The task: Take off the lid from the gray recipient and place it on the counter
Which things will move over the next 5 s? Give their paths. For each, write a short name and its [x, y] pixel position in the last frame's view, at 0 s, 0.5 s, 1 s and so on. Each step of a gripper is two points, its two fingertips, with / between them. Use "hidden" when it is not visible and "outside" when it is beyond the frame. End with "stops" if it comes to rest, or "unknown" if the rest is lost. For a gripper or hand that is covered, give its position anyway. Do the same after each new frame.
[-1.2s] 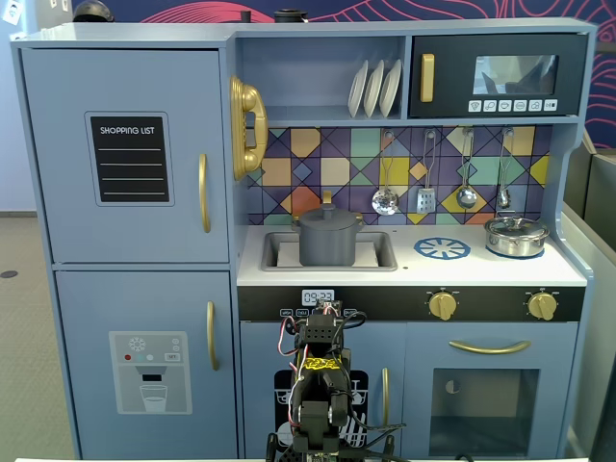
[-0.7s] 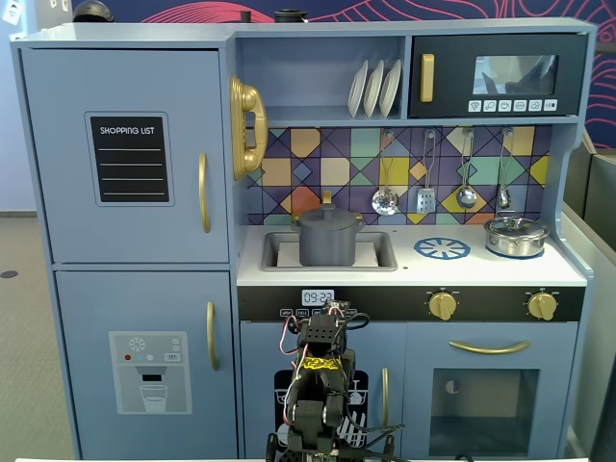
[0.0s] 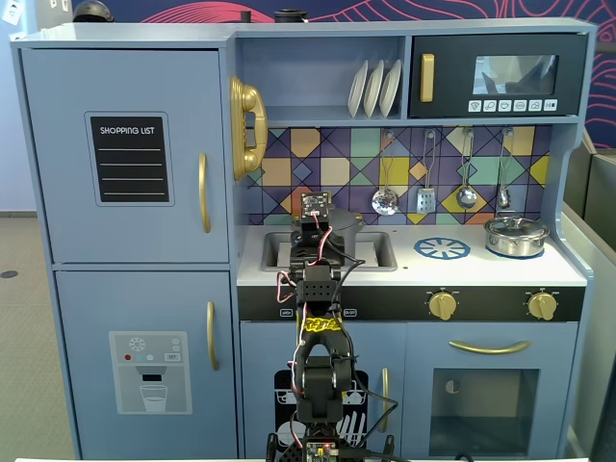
gray pot lid: [327, 218] [327, 218] [327, 218] [327, 218] [337, 215] [362, 210] [393, 207] [424, 231] [433, 251] [432, 260] [431, 262]
black robot gripper: [314, 240]/[321, 240] [317, 223]/[333, 222] [320, 215]/[336, 213] [321, 212]/[334, 211] [332, 208]/[342, 208] [355, 202]/[365, 203] [386, 199]/[396, 201] [417, 221]/[427, 224] [427, 241]/[437, 244] [426, 249]/[436, 252] [427, 250]/[441, 255]

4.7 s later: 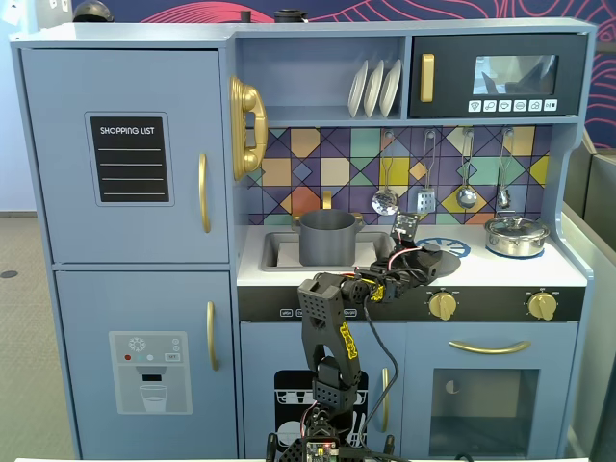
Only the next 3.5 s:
black robot gripper: [425, 250]/[436, 253] [428, 250]/[444, 257] [422, 248]/[442, 257] [375, 257]/[393, 264] [336, 289]/[348, 293] [318, 340]/[324, 340] [322, 342]/[328, 342] [323, 341]/[329, 341]

